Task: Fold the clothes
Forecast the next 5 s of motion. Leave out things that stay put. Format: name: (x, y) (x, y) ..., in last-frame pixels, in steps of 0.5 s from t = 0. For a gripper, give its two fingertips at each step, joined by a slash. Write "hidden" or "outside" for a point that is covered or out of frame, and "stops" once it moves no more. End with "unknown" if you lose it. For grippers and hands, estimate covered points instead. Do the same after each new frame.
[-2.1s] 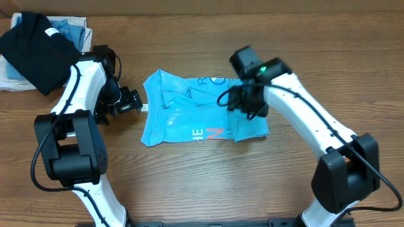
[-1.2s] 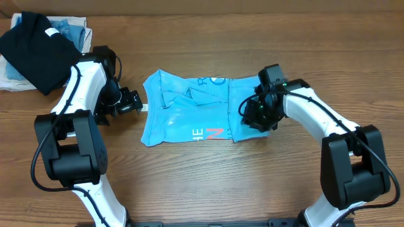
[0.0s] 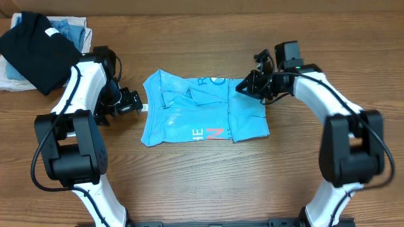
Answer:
light blue t-shirt: (203, 108) (203, 108) (203, 108) (203, 108) (203, 108) (203, 108) (203, 108) (205, 109) (201, 110) (186, 111) (170, 112)
robot's left gripper: (111, 125)/(139, 114) (111, 125)/(139, 114) (111, 125)/(139, 114) (112, 126)/(140, 113) (117, 124)/(144, 111) (134, 110)/(157, 98) (137, 114)/(159, 101) (149, 111)/(170, 98) (166, 109)/(181, 101) (171, 110)/(171, 109) (135, 115)/(135, 115)
robot's right gripper: (236, 91)/(238, 91) (236, 97)/(237, 97) (246, 101)/(247, 102) (242, 125)/(243, 126) (247, 113)/(249, 115) (246, 102)/(265, 107) stops

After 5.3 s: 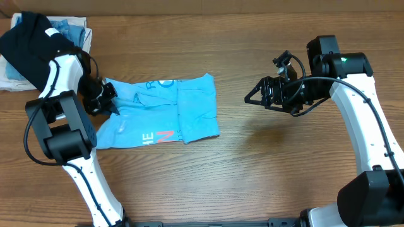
light blue t-shirt: (161, 112) (165, 110) (177, 109) (185, 108) stops
robot's left gripper: (118, 114)/(118, 114) (126, 98)/(126, 98) (163, 99)/(163, 99) (182, 102)/(185, 101) (195, 100)/(197, 100) (203, 105)/(204, 105) (202, 105)/(219, 106) (178, 85)/(208, 83) (146, 86)/(172, 77) (158, 84)/(182, 80) (161, 88)/(184, 85)

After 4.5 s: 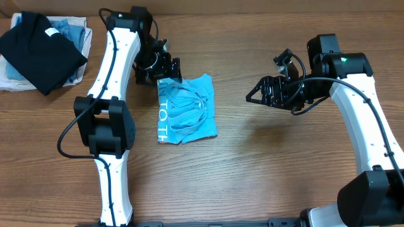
robot's left gripper: (158, 84)/(182, 80) (161, 88)/(184, 85) (171, 90)/(184, 89) (189, 86)/(189, 86) (209, 77)/(209, 77) (204, 84)/(230, 79) (164, 83)/(190, 73) (160, 112)/(185, 106) (176, 116)/(195, 113) (195, 122)/(195, 122) (217, 133)/(222, 133)
robot's right gripper: (248, 100)/(268, 104) (248, 101)/(268, 104) (248, 101)/(268, 104) (248, 101)/(268, 104) (248, 101)/(268, 104) (248, 101)/(268, 105) (248, 101)/(268, 104) (248, 101)/(267, 105) (248, 100)/(267, 103) (250, 98)/(270, 102) (258, 91)/(280, 101)

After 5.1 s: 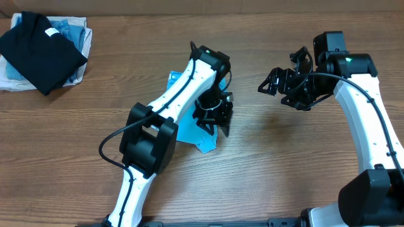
light blue t-shirt: (193, 109) (193, 109) (193, 109) (193, 109) (193, 109) (194, 109) (197, 111) (193, 106) (175, 84) (150, 61) (116, 45)
robot's left gripper: (214, 135)/(230, 135) (198, 120)/(214, 118) (149, 97)/(175, 90) (156, 97)/(178, 93) (160, 102)/(181, 98) (169, 105)/(187, 100) (180, 108)/(192, 103) (184, 103)/(184, 103) (165, 78)/(166, 78) (136, 52)/(137, 52) (109, 27)/(110, 27)

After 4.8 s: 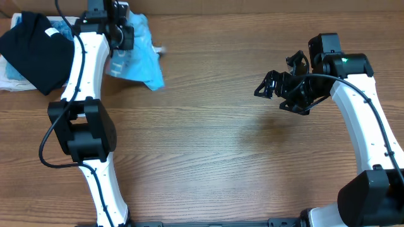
light blue t-shirt: (134, 49) (95, 39) (76, 36) (63, 35) (47, 40) (47, 43) (47, 44) stops
robot's left gripper: (124, 39)/(125, 39) (86, 24)/(87, 24) (57, 26)/(59, 26) (45, 28)/(46, 27) (16, 41)/(20, 39) (6, 56)/(32, 39) (7, 34)/(10, 32) (11, 8)/(11, 8) (27, 45)/(27, 45) (23, 40)/(24, 39) (37, 26)/(38, 26)

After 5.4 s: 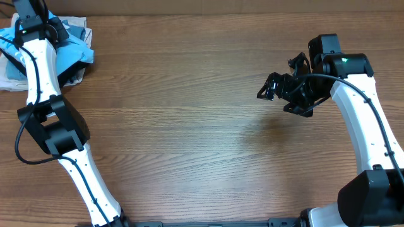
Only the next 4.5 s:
robot's left gripper: (51, 34)/(52, 34) (33, 19)/(33, 19) (7, 35)/(7, 35) (16, 56)/(16, 56) (9, 50)/(9, 49) (24, 52)/(24, 52) (56, 65)/(57, 65) (47, 51)/(47, 51) (32, 28)/(32, 28) (53, 26)/(53, 26)

